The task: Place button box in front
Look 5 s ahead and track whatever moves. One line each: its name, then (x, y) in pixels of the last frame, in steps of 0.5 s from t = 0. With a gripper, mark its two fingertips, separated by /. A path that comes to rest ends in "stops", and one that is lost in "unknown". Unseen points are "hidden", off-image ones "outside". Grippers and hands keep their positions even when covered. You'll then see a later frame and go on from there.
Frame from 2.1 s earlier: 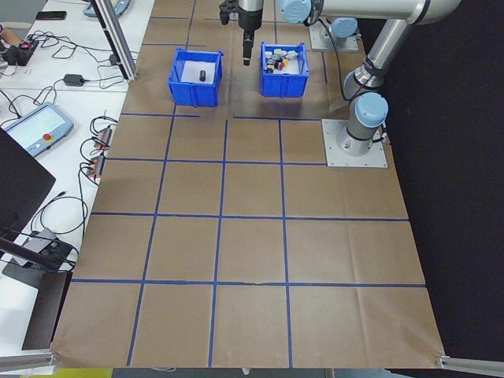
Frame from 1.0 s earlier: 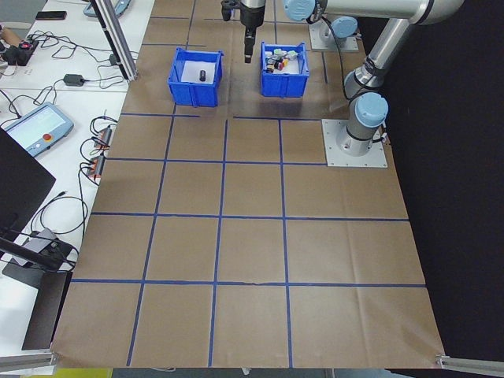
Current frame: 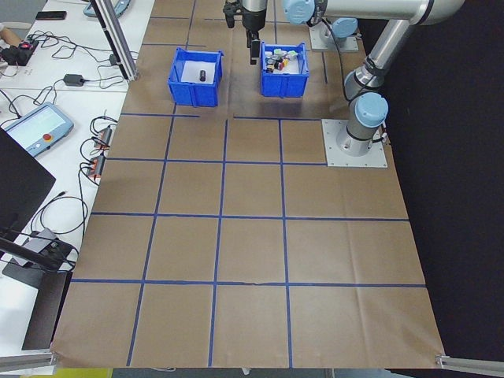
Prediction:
blue bin of colored buttons: (284, 71) (284, 71) (284, 71) (284, 71) (284, 71) (284, 71) (284, 71) (282, 71) (279, 70) (271, 71) (257, 73)
blue bin with black part: (195, 78) (195, 78) (195, 78) (195, 78) (195, 78) (195, 78) (195, 75) (191, 62) (187, 50) (190, 33) (200, 11)
right gripper: (254, 64)/(250, 52) (282, 63)/(267, 53) (297, 60)/(277, 52) (306, 57)/(284, 51) (313, 54)/(289, 51) (313, 60)/(291, 57) (312, 64)/(293, 62) (308, 64)/(295, 62) (303, 64)/(296, 63) (295, 65)/(291, 64) (282, 67)/(279, 66)
left gripper: outside outside outside outside (205, 60)/(228, 61) (207, 68)/(229, 69) (208, 71)/(228, 72) (207, 56)/(221, 57) (206, 42)/(213, 42) (206, 34)/(209, 34) outside

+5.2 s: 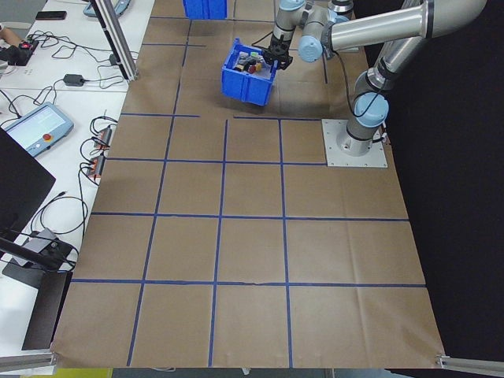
blue bin of colored buttons: (250, 74) (216, 69) (195, 65) (184, 63) (185, 67) (186, 71) stops
blue bin with black part: (206, 0) (227, 0) (247, 0) (263, 2) (264, 9) (265, 16) (265, 22) (264, 32) (262, 43) (261, 49) (260, 56)
right gripper: (276, 68)/(272, 67) (242, 63)/(238, 62) (220, 59)/(216, 58) (208, 55)/(203, 54) (210, 54)/(198, 50) (212, 52)/(192, 47) (224, 50)/(207, 39) (241, 50)/(233, 39) (260, 53)/(261, 43) (264, 54)/(265, 45) (268, 56)/(269, 47)
left gripper: outside outside outside outside outside outside (283, 16)/(287, 16) (283, 22)/(287, 22) (283, 32)/(287, 32) (281, 40)/(285, 40) (281, 47)/(284, 47)

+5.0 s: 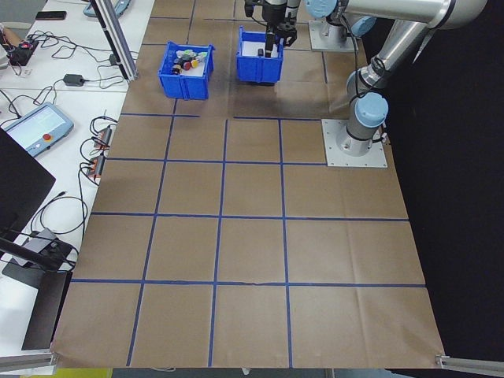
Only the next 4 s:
blue bin with black part: (260, 56) (263, 60) (266, 64) stops
right gripper: (268, 56)/(269, 47) (268, 57)/(269, 48) (268, 58)/(269, 49) (269, 59)/(270, 50) (269, 60)/(270, 51) (269, 62)/(269, 54) (266, 68)/(267, 59) (263, 74)/(264, 64) (260, 76)/(261, 67)
left gripper: (280, 46)/(284, 46) (283, 51)/(287, 51) (285, 55)/(289, 55) (283, 48)/(290, 48) (278, 37)/(290, 38) (276, 30)/(291, 31) outside outside outside

